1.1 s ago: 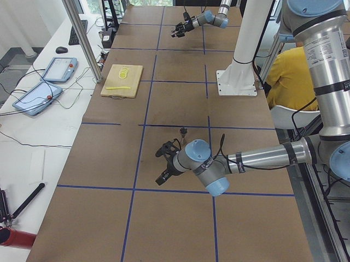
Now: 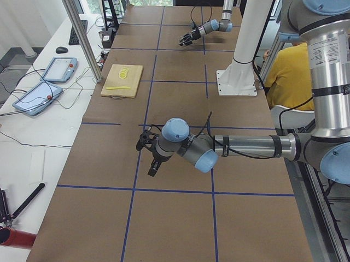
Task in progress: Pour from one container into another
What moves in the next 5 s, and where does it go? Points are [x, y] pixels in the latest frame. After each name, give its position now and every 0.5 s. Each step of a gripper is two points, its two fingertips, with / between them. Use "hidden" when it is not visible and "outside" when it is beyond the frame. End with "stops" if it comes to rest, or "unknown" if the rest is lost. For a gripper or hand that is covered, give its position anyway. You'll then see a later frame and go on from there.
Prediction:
robot's left gripper: [151, 172]/[159, 156] [151, 172]/[159, 155] [151, 172]/[159, 155] [151, 171]/[159, 154] [151, 170]/[158, 154] [153, 172]/[160, 155] [160, 178]/[166, 161] [163, 183]/[169, 166] [167, 179]/[172, 161] [174, 180]/[180, 163] [178, 186]/[184, 169]
robot's right gripper: [180, 45]/[179, 42] [181, 46]/[180, 43] [182, 48]/[180, 44] [183, 48]/[181, 42] [188, 40]/[186, 34] [193, 33]/[190, 29] [186, 19]/[183, 15] [178, 6]/[175, 2] stops

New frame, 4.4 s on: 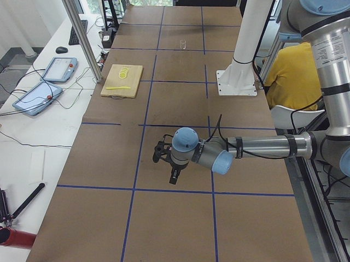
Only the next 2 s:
robot's left gripper: [173, 180]/[179, 162] [178, 185]/[184, 168] [174, 191]/[179, 172] [157, 189]/[163, 170] [152, 186]/[158, 167]

